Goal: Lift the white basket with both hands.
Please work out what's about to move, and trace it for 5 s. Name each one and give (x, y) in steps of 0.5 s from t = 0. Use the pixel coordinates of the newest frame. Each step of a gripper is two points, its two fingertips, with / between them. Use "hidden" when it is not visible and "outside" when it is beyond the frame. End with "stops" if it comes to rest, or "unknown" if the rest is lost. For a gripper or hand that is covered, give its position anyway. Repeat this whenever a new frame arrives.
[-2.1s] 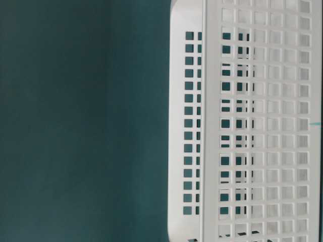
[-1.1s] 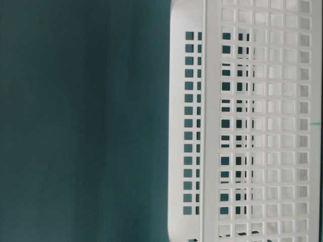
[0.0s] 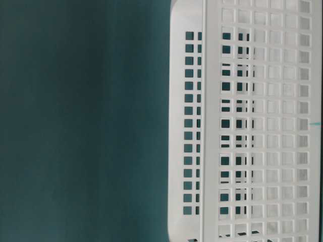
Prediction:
white plastic basket: (247, 123) (247, 123) (247, 123) (247, 123) (247, 123) (247, 123) (245, 125) (242, 125) (152, 117) (33, 117) hidden
left black gripper: outside outside outside (223, 214)/(223, 216) (244, 209)/(244, 211) (243, 209)/(243, 213) (247, 236)/(246, 241) (245, 236)/(244, 241) (160, 228)/(159, 239) (33, 230)/(32, 240) outside
right black gripper: outside outside outside (221, 28)/(221, 25) (248, 33)/(248, 30) (248, 32)/(248, 30) (248, 8)/(248, 0) (246, 8)/(246, 0) (160, 6)/(160, 0) (51, 5)/(51, 0) outside

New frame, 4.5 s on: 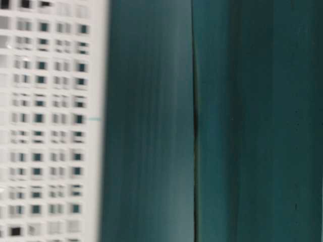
white plastic basket: (33, 117) hidden hidden hidden hidden (37, 122) (123, 124) (185, 124) (212, 125) (231, 125) (241, 127)
left black gripper: (33, 230)/(32, 240) outside outside outside outside outside (122, 238)/(121, 241) (183, 239)/(182, 241) (212, 239)/(211, 241) (233, 239)/(232, 241) (242, 240)/(241, 241)
right black gripper: (51, 5)/(51, 0) outside outside outside outside outside (126, 9)/(126, 0) (186, 9)/(186, 0) (210, 8)/(214, 0) (227, 7)/(237, 0) (243, 9)/(253, 2)

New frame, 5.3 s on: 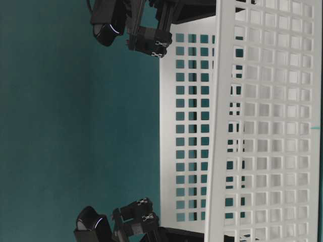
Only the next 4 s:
left black gripper: (244, 239)/(243, 241) (241, 235)/(241, 241) (241, 232)/(241, 240) (238, 223)/(238, 232) (235, 216)/(235, 220) (206, 224)/(207, 228) (130, 233)/(130, 237) outside outside
right black gripper: (246, 9)/(256, 2) (244, 5)/(254, 0) (243, 5)/(252, 2) (242, 7)/(251, 5) (248, 27)/(250, 21) (216, 24)/(217, 20) (130, 31)/(130, 28) (44, 40)/(49, 38) outside

